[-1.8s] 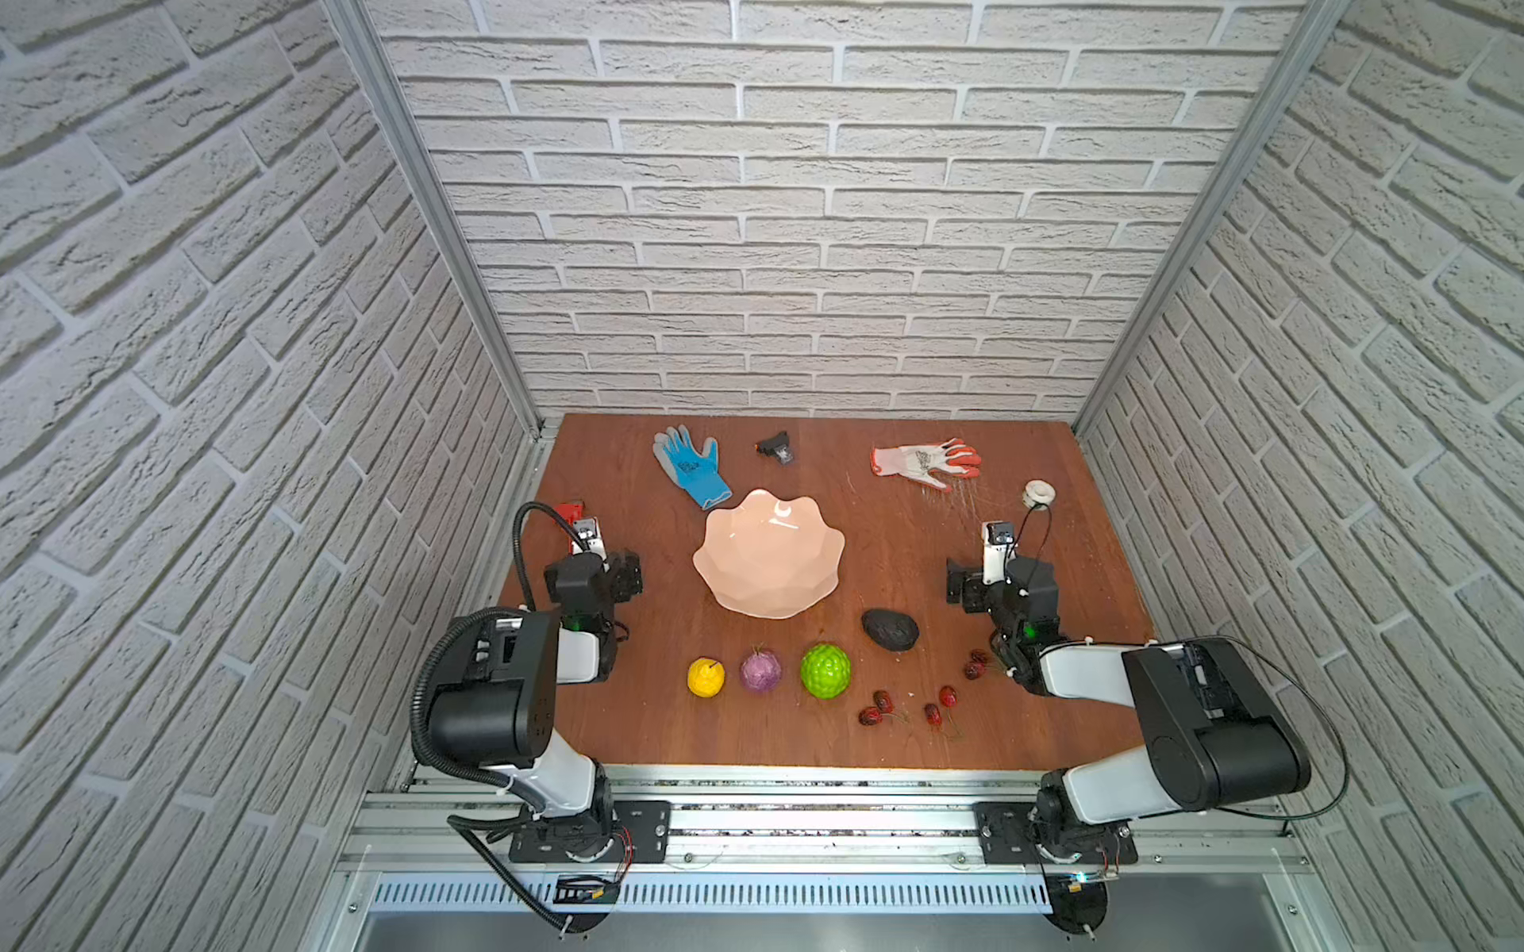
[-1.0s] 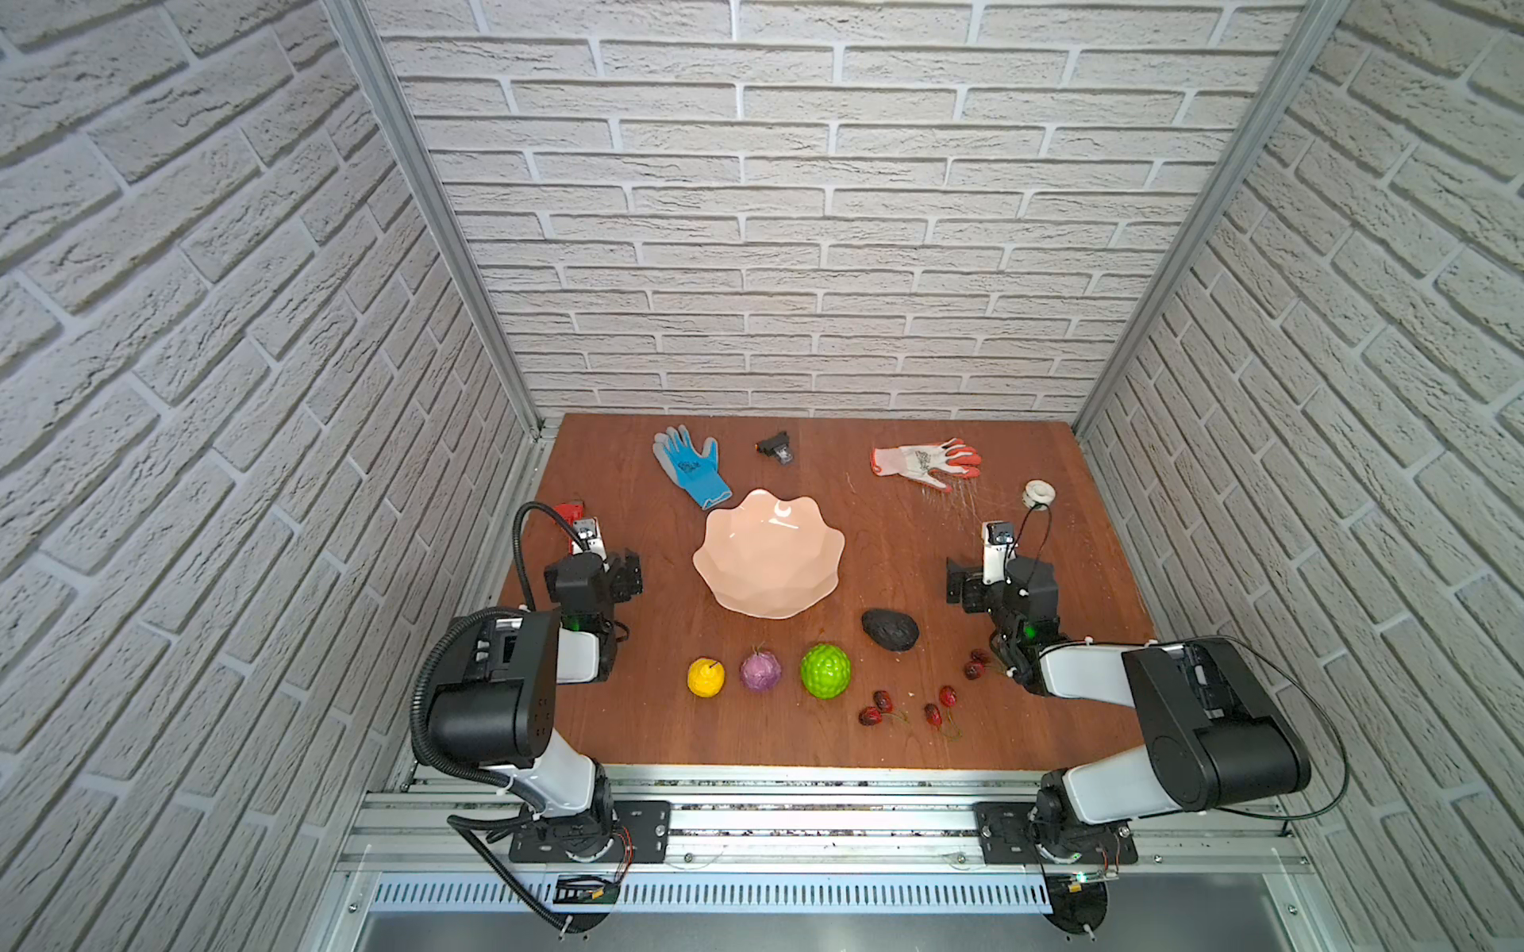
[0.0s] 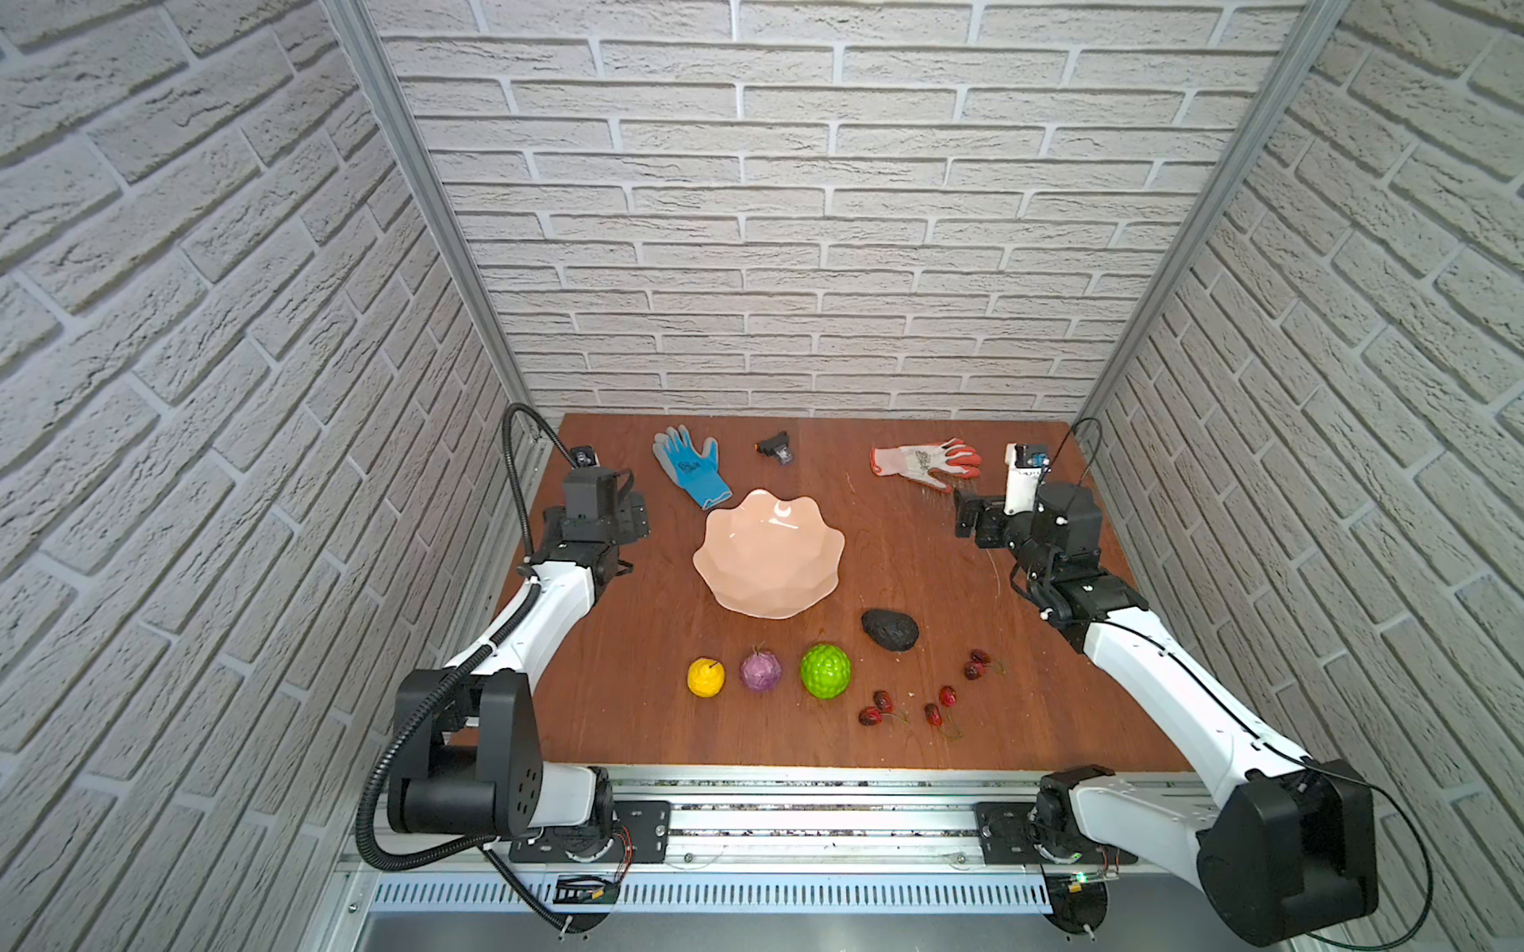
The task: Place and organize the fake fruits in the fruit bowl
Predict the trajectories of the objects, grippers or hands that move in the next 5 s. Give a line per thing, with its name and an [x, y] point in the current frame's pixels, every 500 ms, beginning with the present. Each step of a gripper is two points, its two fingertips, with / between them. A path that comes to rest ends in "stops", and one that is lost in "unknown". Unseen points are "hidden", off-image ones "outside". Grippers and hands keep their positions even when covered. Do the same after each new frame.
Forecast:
yellow lemon: [705, 678] [705, 678] [705, 678] [705, 678] [705, 678] hidden hidden [705, 678] [705, 678] [706, 661] [726, 576]
robot's left gripper: [571, 515]/[631, 504] [634, 582]/[689, 574] [674, 669]/[731, 660] [684, 683]/[736, 678] [688, 687]/[737, 682] [691, 690]/[730, 686] [686, 692]/[729, 687] [686, 687]/[726, 683] [692, 687]/[724, 683] [693, 672]/[726, 667] [722, 579]/[754, 576]
robot's right gripper: [955, 490]/[1015, 488] [862, 511]/[915, 493] [832, 528]/[879, 509] [830, 526]/[875, 507] stops

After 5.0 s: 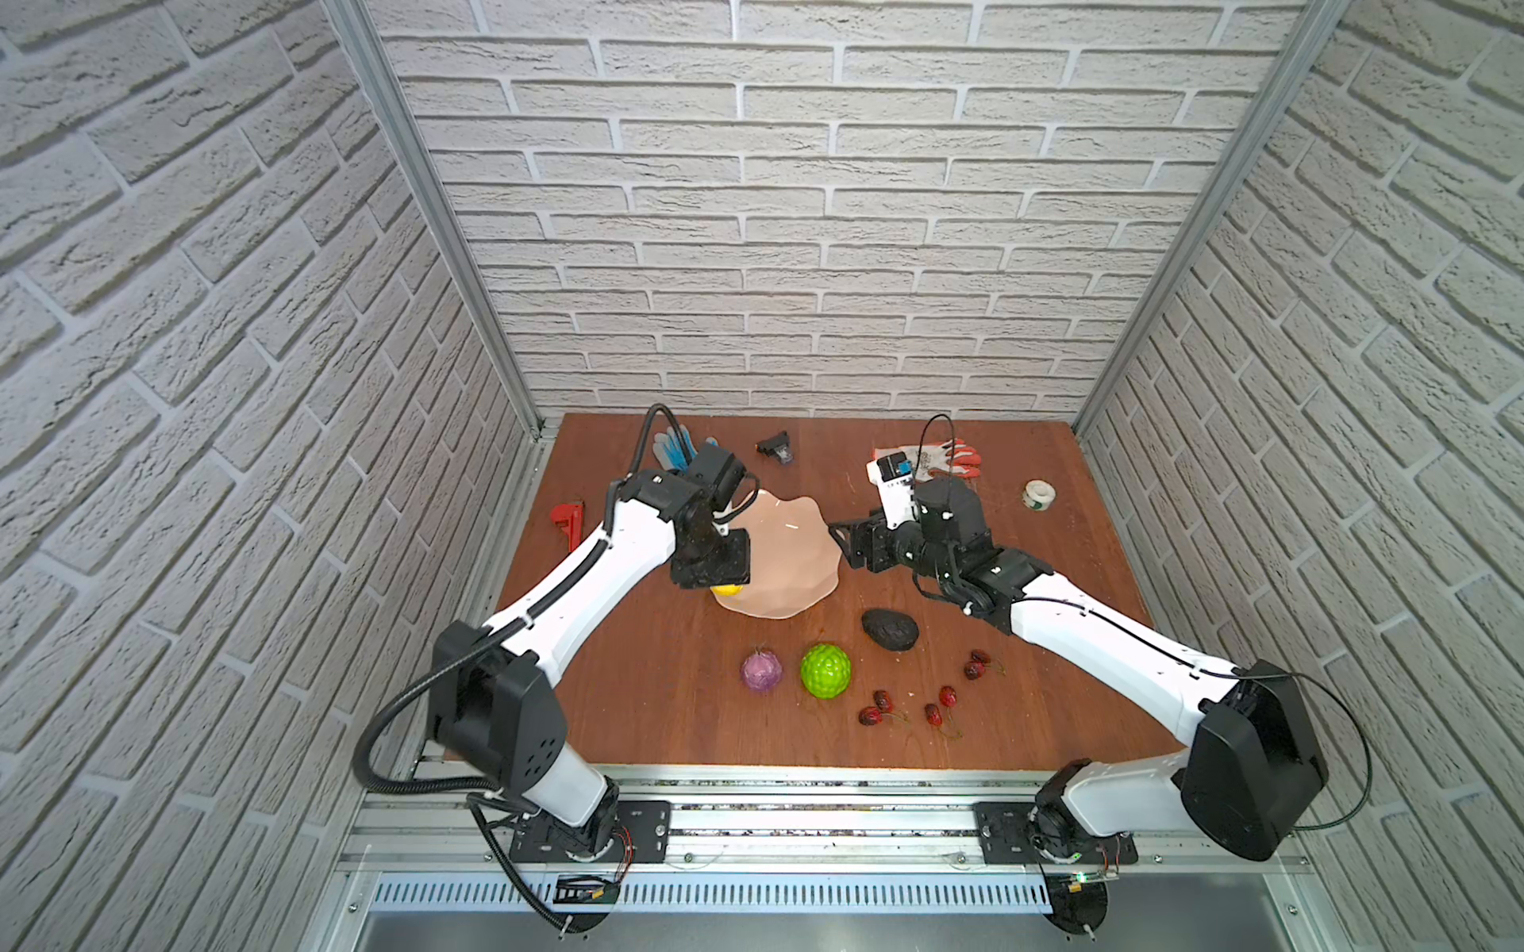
yellow lemon: [724, 578] [762, 538] stops
robot's left gripper: [718, 585]/[750, 581] [754, 544]/[782, 543] [749, 544]/[776, 545] [750, 545]/[777, 546] [749, 544]/[782, 544] [746, 543]/[787, 544] [739, 525]/[783, 527] [705, 547]/[750, 548] [687, 559]/[734, 557] [669, 582]/[718, 576] [665, 583]/[714, 575]
robot's right gripper: [830, 527]/[867, 515] [835, 531]/[873, 518] [837, 540]/[875, 526] [839, 553]/[876, 539] [838, 555]/[876, 541] [838, 558]/[875, 543] [838, 556]/[875, 539] [859, 586]/[900, 567] [875, 631]/[918, 609] [865, 646]/[899, 626] [864, 645]/[893, 627]

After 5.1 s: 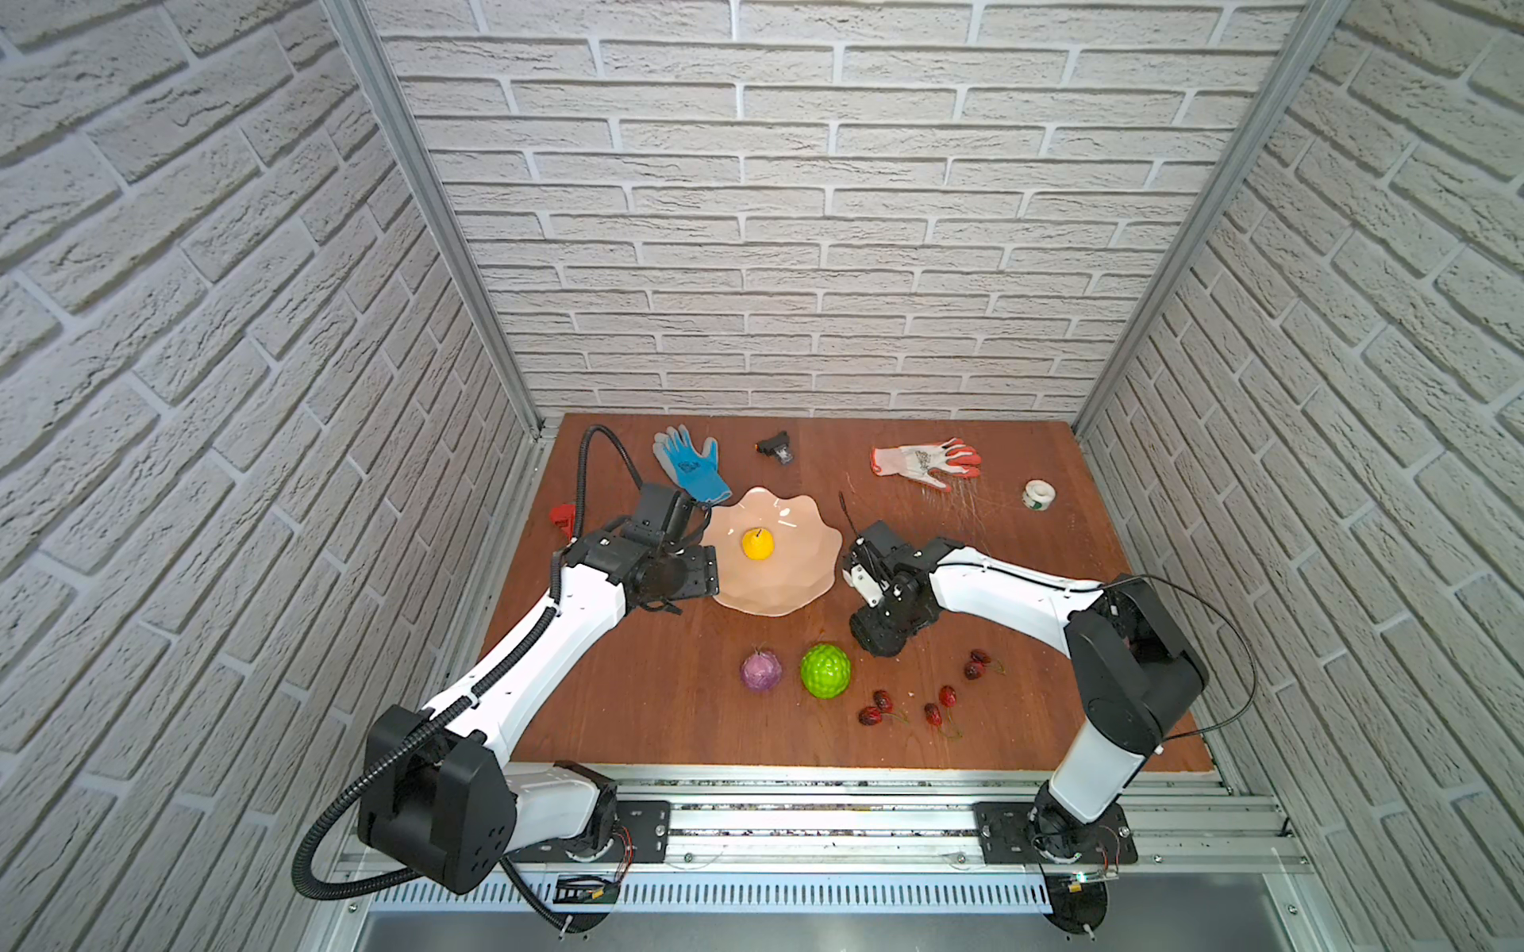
dark avocado: [881, 631] [889, 618] [827, 557] [800, 549] stops
robot's left gripper: [664, 583]/[713, 575] [655, 579]/[703, 568] [649, 592]/[697, 578] [646, 599]/[694, 584] [645, 598]/[693, 582] [643, 598]/[691, 582] [643, 598]/[691, 582] [643, 598]/[691, 582] [644, 599]/[693, 584] [663, 606]/[709, 592] [711, 642]/[758, 639]
robot's right gripper: [864, 645]/[893, 627] [877, 631]/[908, 613] [816, 561]/[845, 545] [785, 559]/[812, 546] [782, 559]/[809, 546] [782, 553]/[810, 541] [781, 549]/[809, 536] [780, 546]/[811, 531] [778, 548]/[811, 531] [770, 530]/[802, 512] [786, 538]/[818, 520]

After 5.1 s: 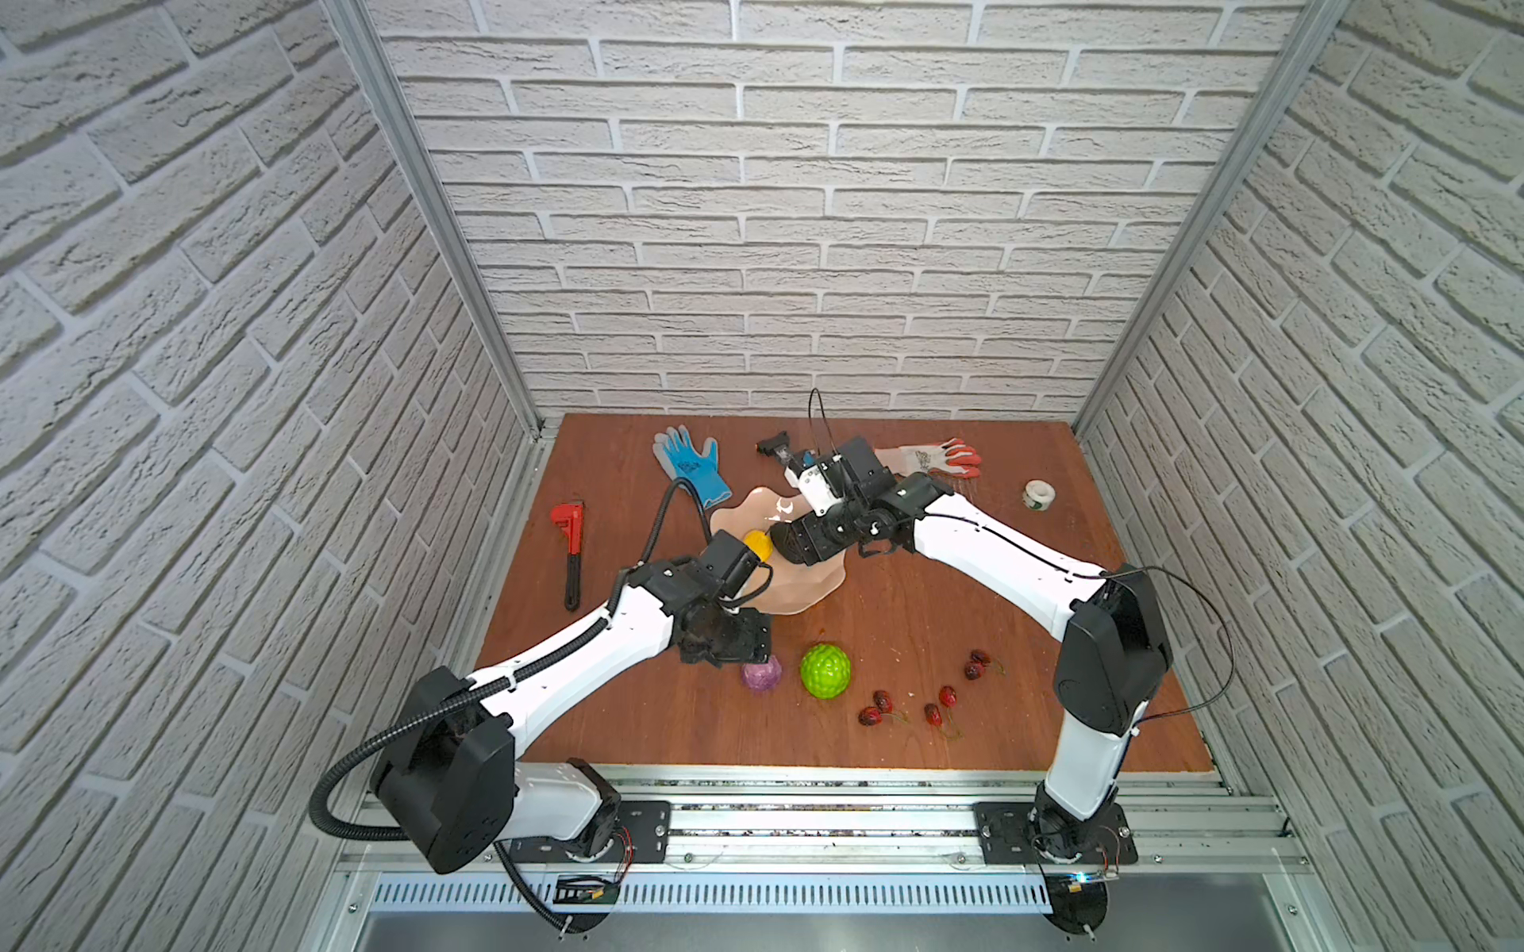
purple round fruit: [760, 671] [760, 671] [760, 671] [759, 669] [758, 667] [751, 636] [747, 566] stops
robot's left gripper: [719, 653]/[769, 652] [732, 669]/[778, 672] [740, 672]/[783, 676] [745, 674]/[781, 676] [746, 673]/[780, 675] [736, 636]/[771, 635] [739, 565]/[771, 564] [741, 569]/[772, 571] [740, 568]/[770, 570] stops

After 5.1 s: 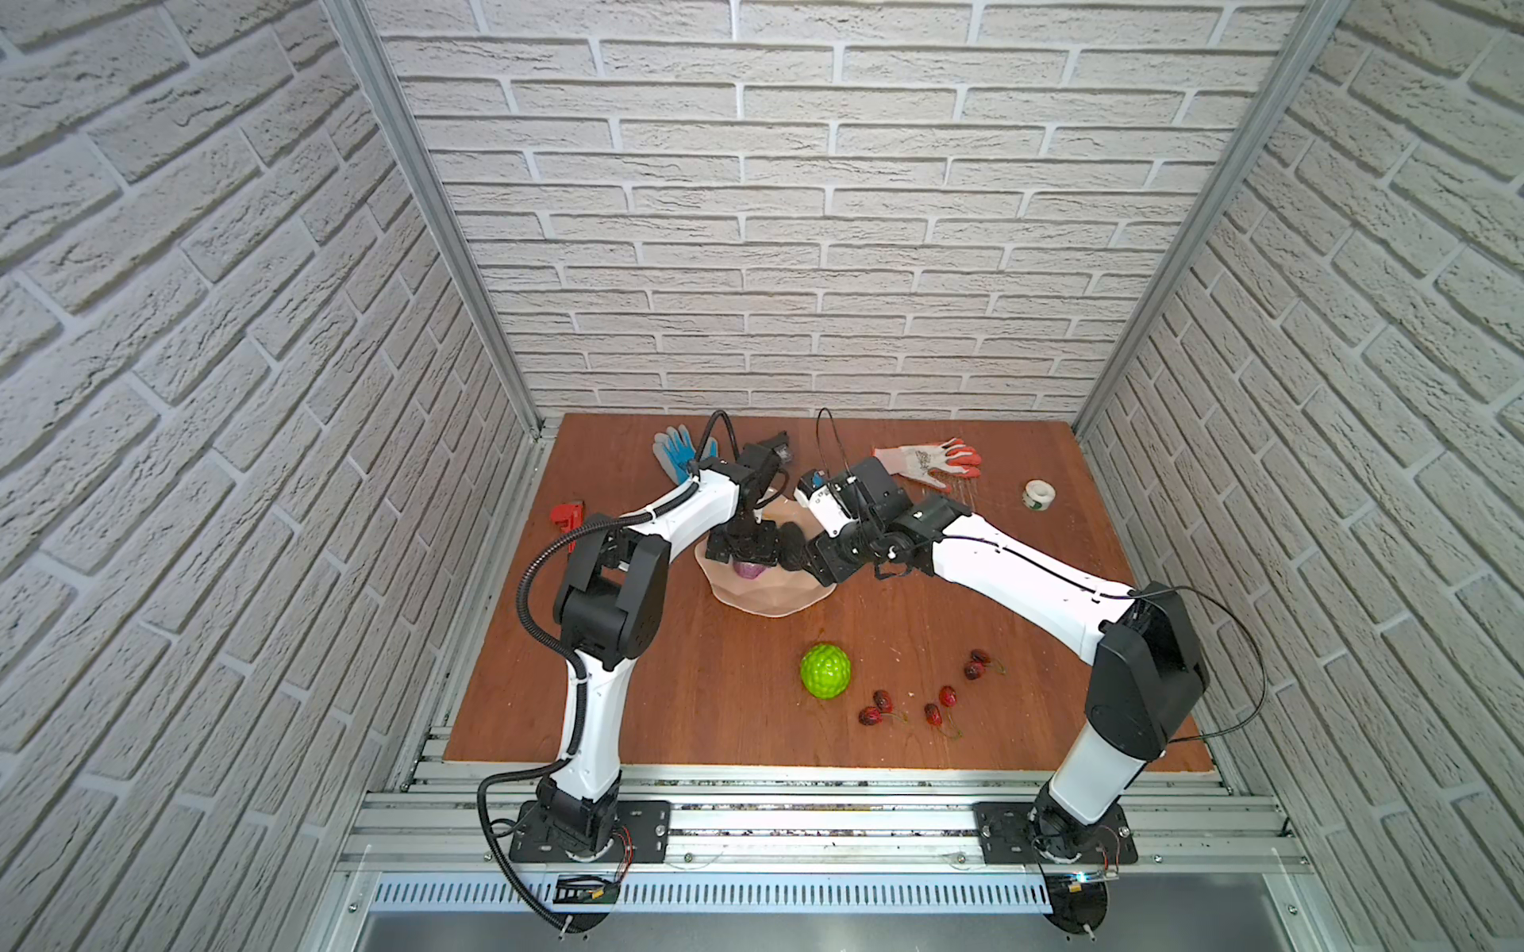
bumpy green fruit: [824, 671] [824, 671] [824, 671] [824, 671] [824, 671] [824, 671] [824, 671] [824, 669] [824, 669] [825, 668] [815, 639]
robot's left gripper: [732, 560]/[772, 564] [731, 555]/[772, 560] [728, 553]/[769, 556] [697, 571]/[744, 571] [691, 572]/[738, 571] [686, 577]/[732, 575] stops
robot's right gripper: [802, 563]/[832, 541] [807, 570]/[837, 547] [821, 588]/[852, 566] [812, 666]/[848, 640] [809, 681]/[850, 655] [804, 683]/[842, 658] [801, 679]/[838, 656] [803, 681]/[838, 656] [802, 683]/[836, 657] [808, 680]/[842, 653] [799, 654]/[834, 627]

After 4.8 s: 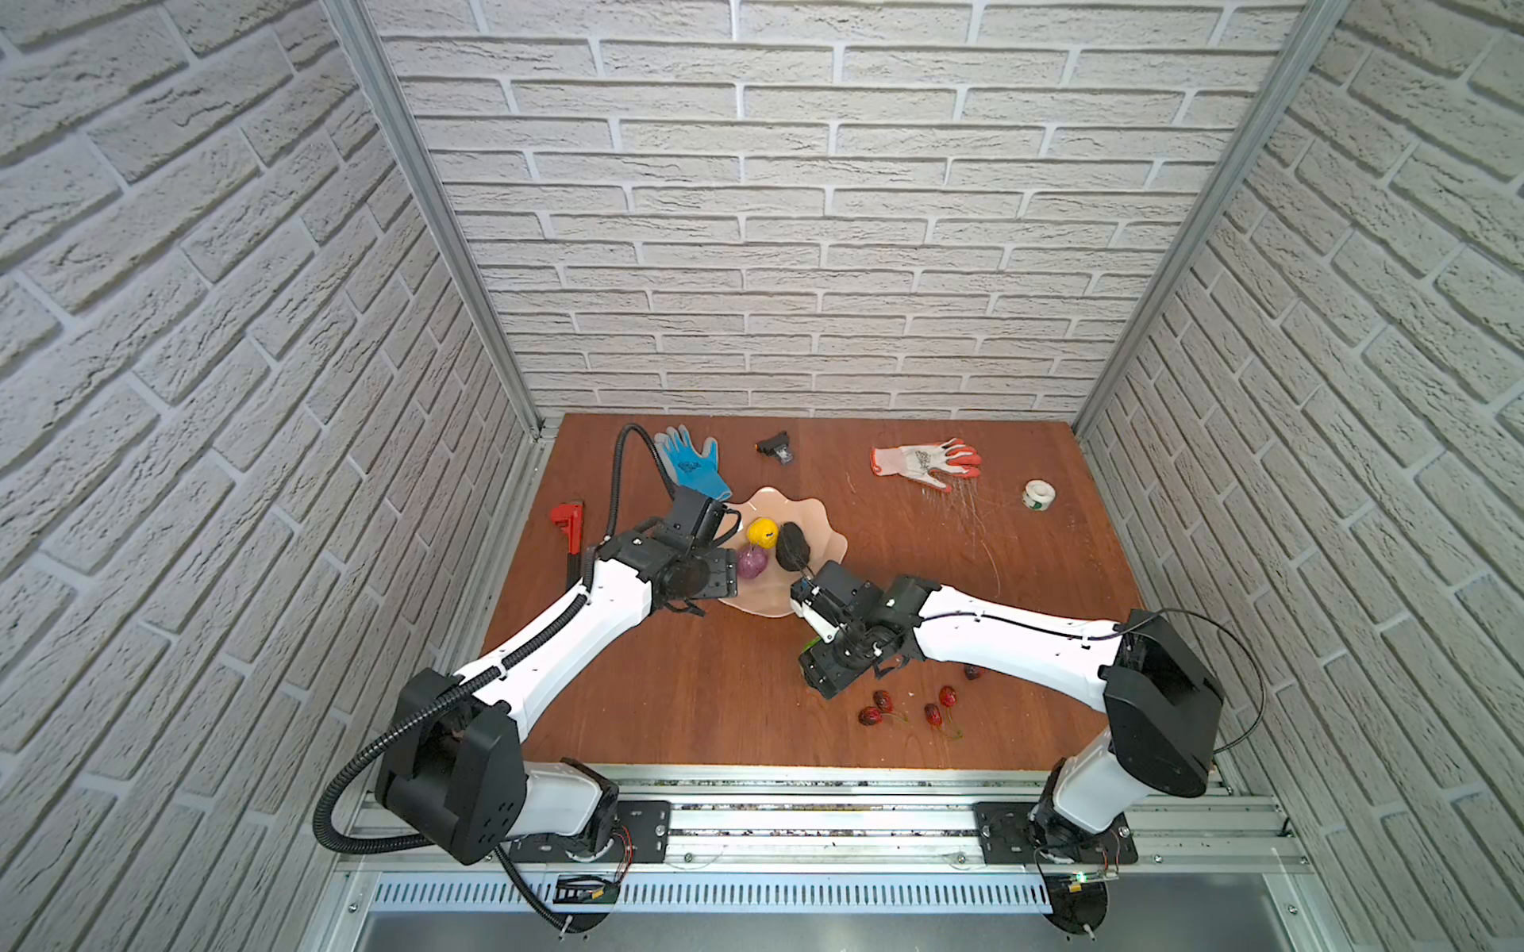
bumpy green fruit: [826, 666] [797, 598] [781, 577] stops
robot's left gripper: [684, 580]/[730, 576] [663, 574]/[711, 567] [648, 584]/[696, 574] [650, 585]/[697, 575] [647, 585]/[695, 575] [647, 591]/[695, 580] [651, 592]/[698, 581] [653, 593]/[699, 581] [663, 591]/[708, 578] stops
robot's right gripper: [810, 680]/[844, 652] [777, 589]/[812, 566] [761, 587]/[794, 567] [765, 588]/[798, 569] [760, 586]/[791, 568] [760, 586]/[791, 567] [757, 579]/[789, 561] [751, 581]/[791, 559] [759, 554]/[798, 530] [815, 582]/[848, 561] [869, 681]/[901, 667]

